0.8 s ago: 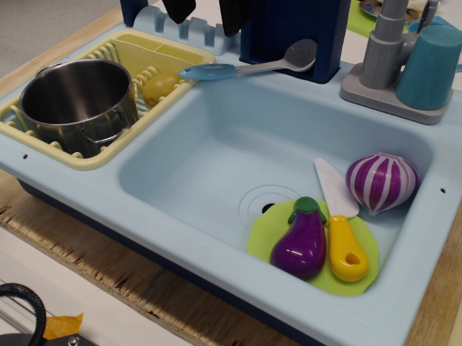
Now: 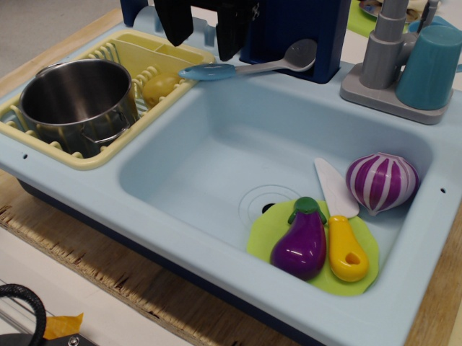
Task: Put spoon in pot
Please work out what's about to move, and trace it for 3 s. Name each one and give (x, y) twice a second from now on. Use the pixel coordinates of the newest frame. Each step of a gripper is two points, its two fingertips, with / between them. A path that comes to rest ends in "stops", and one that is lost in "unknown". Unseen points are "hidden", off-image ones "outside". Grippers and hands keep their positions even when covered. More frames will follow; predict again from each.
gray spoon with blue handle: (253, 66) (253, 66) (253, 66) (255, 55) (240, 45) (220, 39) (208, 35)
black robot gripper: (176, 45)/(225, 60) (180, 60)/(226, 74) (177, 73)/(221, 85) (177, 88)/(205, 97) (165, 89)/(185, 94) (147, 80)/(166, 85) (136, 74)/(155, 79)

